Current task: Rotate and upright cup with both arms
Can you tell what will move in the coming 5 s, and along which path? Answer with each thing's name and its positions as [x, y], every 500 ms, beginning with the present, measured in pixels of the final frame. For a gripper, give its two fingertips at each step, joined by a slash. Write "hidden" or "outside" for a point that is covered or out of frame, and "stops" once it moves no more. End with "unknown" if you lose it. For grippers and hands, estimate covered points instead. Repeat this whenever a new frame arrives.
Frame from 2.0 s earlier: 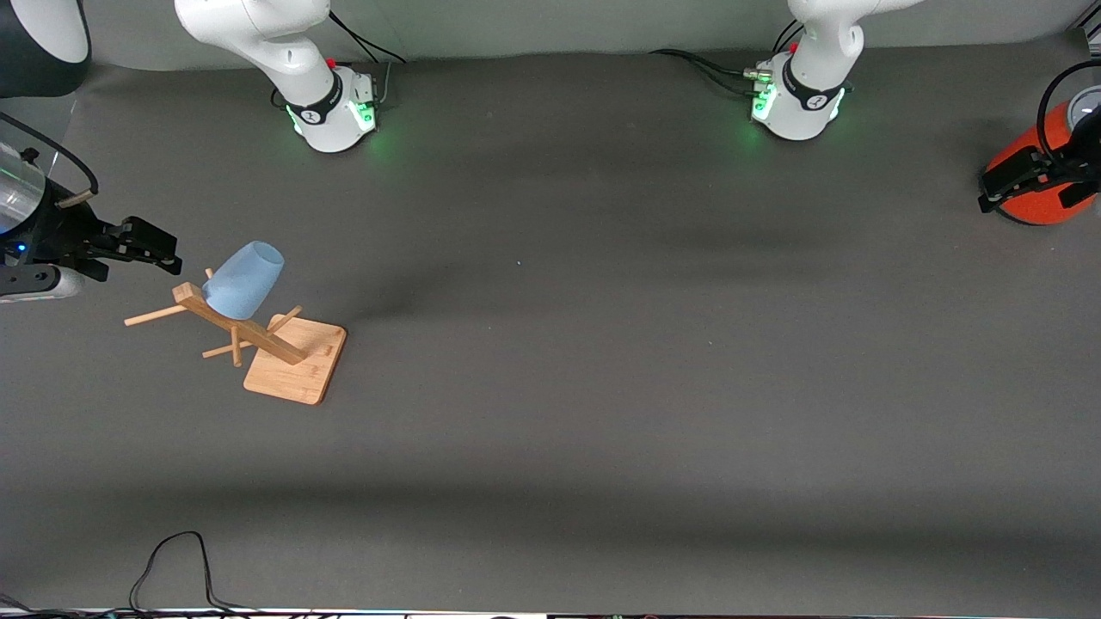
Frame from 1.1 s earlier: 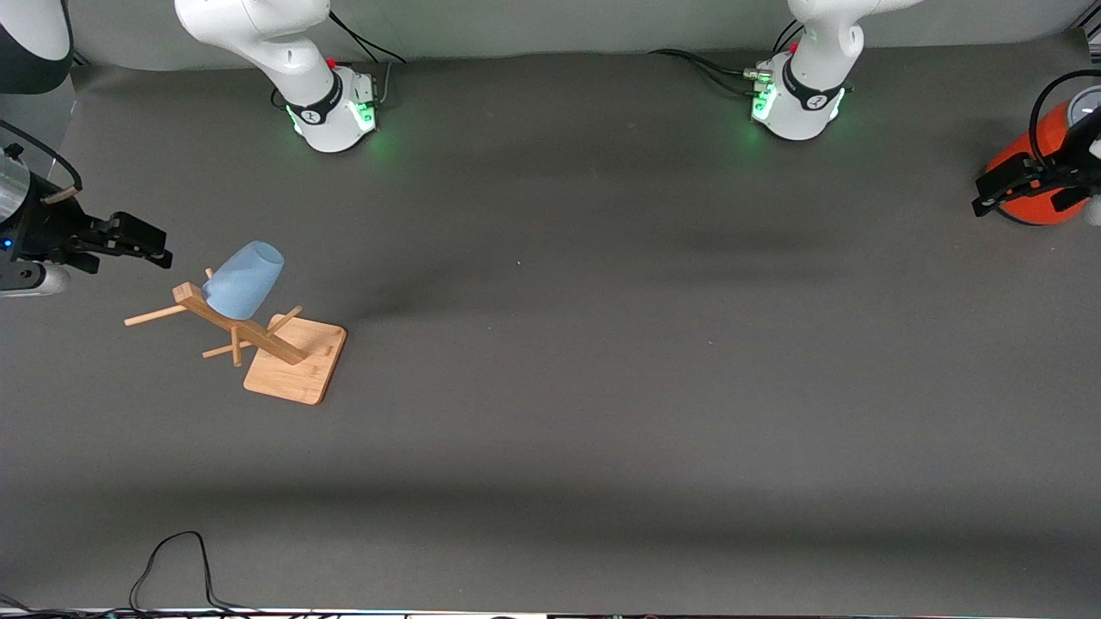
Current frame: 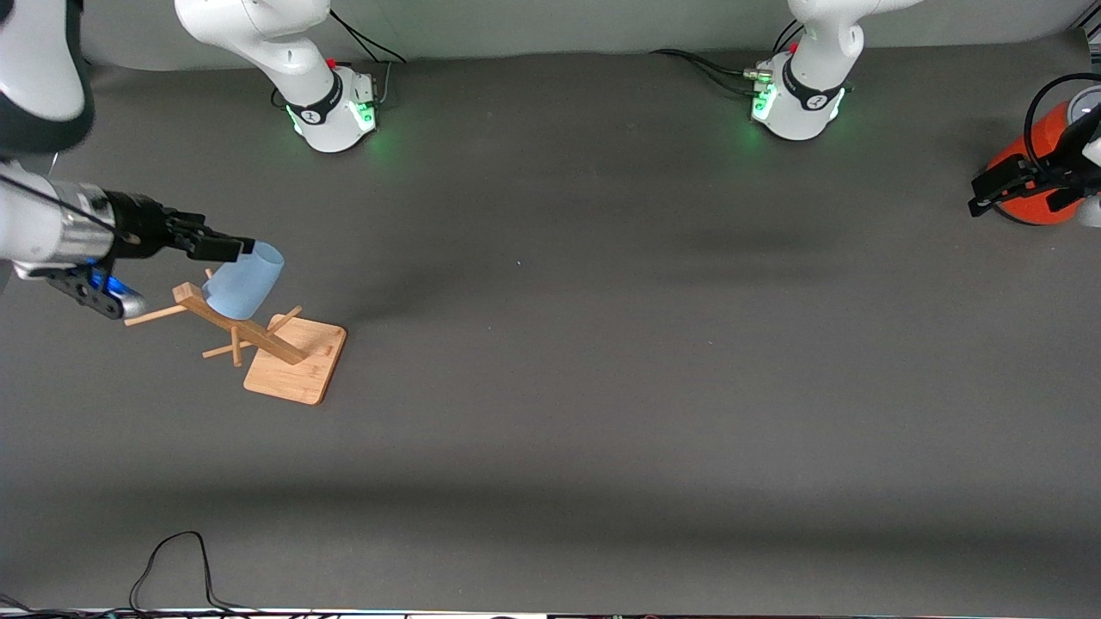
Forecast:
light blue cup: [244, 280] [244, 280] [245, 280] [246, 280] [247, 285] [251, 282] [237, 265] [244, 256] [266, 251] [292, 250] [415, 315]
robot's right gripper: [205, 222]/[251, 245] [220, 233]/[262, 258] [234, 243]/[273, 269] [243, 254]/[281, 281] [253, 258]/[283, 279] [263, 254]/[290, 278] [252, 238]/[275, 264] [250, 222]/[270, 250] [270, 218]/[288, 247] [310, 217]/[330, 244] [429, 289]/[451, 318]

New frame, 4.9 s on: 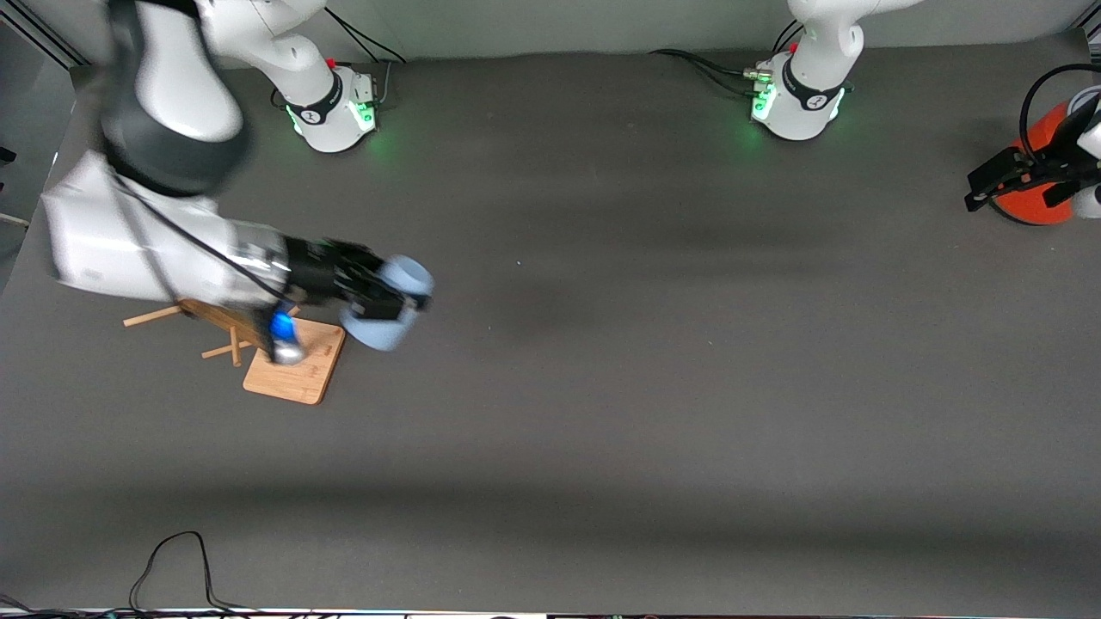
light blue cup: [389, 303] [521, 358] [610, 359] [630, 336] [645, 320] stops
robot's left gripper: [972, 205]/[1044, 201] [967, 212]/[1038, 207] [968, 212]/[1038, 206] [966, 214]/[1034, 205] [957, 223]/[1021, 208] [952, 230]/[1010, 207] [893, 273]/[936, 248] [790, 363]/[828, 347] [720, 356]/[753, 361] [666, 342]/[695, 359] [635, 337]/[663, 355]
robot's right gripper: [402, 271]/[423, 299] [534, 335]/[561, 358] [603, 341]/[637, 351] [613, 328]/[648, 326] [618, 309]/[650, 299] [608, 309]/[649, 295] [557, 316]/[606, 300] [396, 338]/[452, 322] [320, 320]/[379, 306] [282, 321]/[340, 307] [280, 321]/[337, 306]

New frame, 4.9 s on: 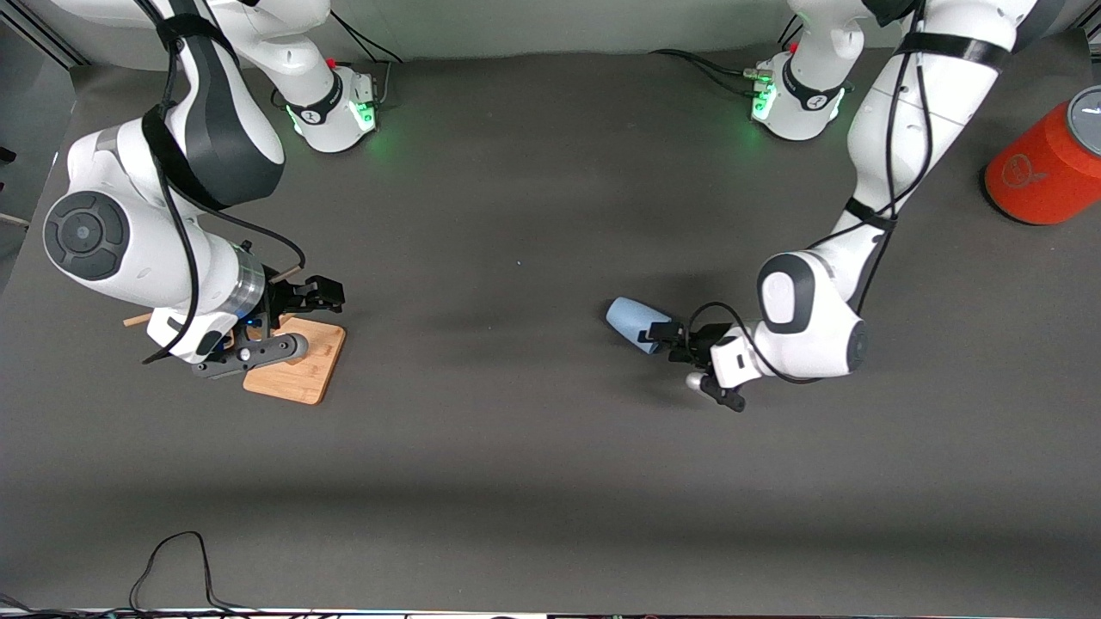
light blue cup: [638, 325] [638, 324] [653, 330] [654, 350] hidden hidden [624, 323] stops
robot's left gripper: [641, 339]/[669, 356] [626, 332]/[643, 343] [636, 337]/[641, 338] [649, 356]/[652, 356] [621, 347]/[624, 346] [614, 333]/[627, 328] [604, 336]/[647, 318] [651, 354]/[698, 329] [804, 335]/[866, 321] [968, 277]/[1040, 274] [990, 242]/[1068, 242]
robot's right gripper: [279, 322]/[336, 307] [248, 296]/[310, 281] [167, 283]/[232, 268] [160, 272]/[225, 257] [181, 272]/[243, 255] [191, 282]/[251, 266] [193, 287]/[252, 271] [179, 289]/[238, 276] [179, 289]/[238, 276] [179, 289]/[238, 276] [171, 285]/[230, 273]

